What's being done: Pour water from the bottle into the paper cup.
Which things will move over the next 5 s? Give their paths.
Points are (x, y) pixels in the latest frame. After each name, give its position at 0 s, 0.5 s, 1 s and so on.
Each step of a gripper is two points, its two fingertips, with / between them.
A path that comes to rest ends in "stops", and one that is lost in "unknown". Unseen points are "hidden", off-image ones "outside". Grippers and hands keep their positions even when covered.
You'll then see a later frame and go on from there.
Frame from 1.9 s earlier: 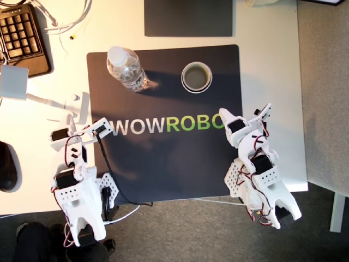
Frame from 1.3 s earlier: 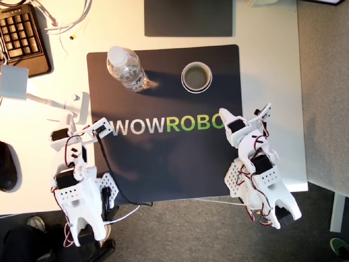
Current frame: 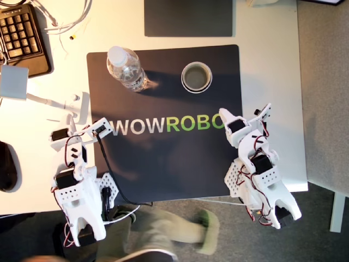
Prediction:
clear plastic water bottle: (128, 70) (128, 70) (128, 70) (128, 70) (128, 70) (128, 70) (130, 64) (126, 57) (124, 55) (123, 52) (126, 53)
paper cup: (196, 77) (196, 77) (196, 77) (196, 77) (195, 74) (195, 70) (194, 67) (191, 65) (191, 67) (190, 69) (188, 83)
left gripper: (68, 114)/(71, 114) (69, 104)/(76, 103) (106, 82)/(132, 91) (81, 95)/(140, 94) (87, 81)/(146, 82) (93, 68)/(152, 69) (117, 55)/(143, 61) (116, 46)/(134, 56) (118, 42)/(130, 54) (119, 37)/(125, 52) (129, 38)/(131, 55)
right gripper: (220, 110)/(223, 109) (220, 110)/(223, 109) (221, 103)/(225, 103) (224, 86)/(229, 83) (202, 93)/(216, 83) (181, 101)/(203, 83) (187, 82)/(213, 67) (178, 82)/(202, 65) (176, 81)/(201, 64) (175, 80)/(200, 62) (174, 94)/(198, 73)

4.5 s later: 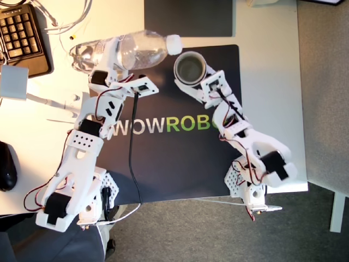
paper cup: (190, 69) (188, 83) (191, 78) (193, 77) (189, 92) (185, 97) (184, 99) (181, 97) (181, 93) (182, 89) (183, 88)
left gripper: (119, 37)/(125, 52) (129, 38)/(131, 55) (131, 41)/(130, 57) (130, 41)/(127, 57) (129, 40)/(127, 56) (129, 39)/(127, 56) (130, 39)/(128, 56) (133, 41)/(129, 57) (132, 42)/(129, 57) (131, 44)/(127, 59) (128, 47)/(125, 62)
right gripper: (175, 80)/(200, 62) (174, 94)/(198, 73) (176, 91)/(201, 70) (179, 91)/(204, 69) (175, 103)/(199, 82) (172, 109)/(195, 87) (170, 110)/(193, 88) (167, 108)/(189, 85) (167, 104)/(190, 82) (168, 101)/(191, 79) (168, 100)/(192, 79)

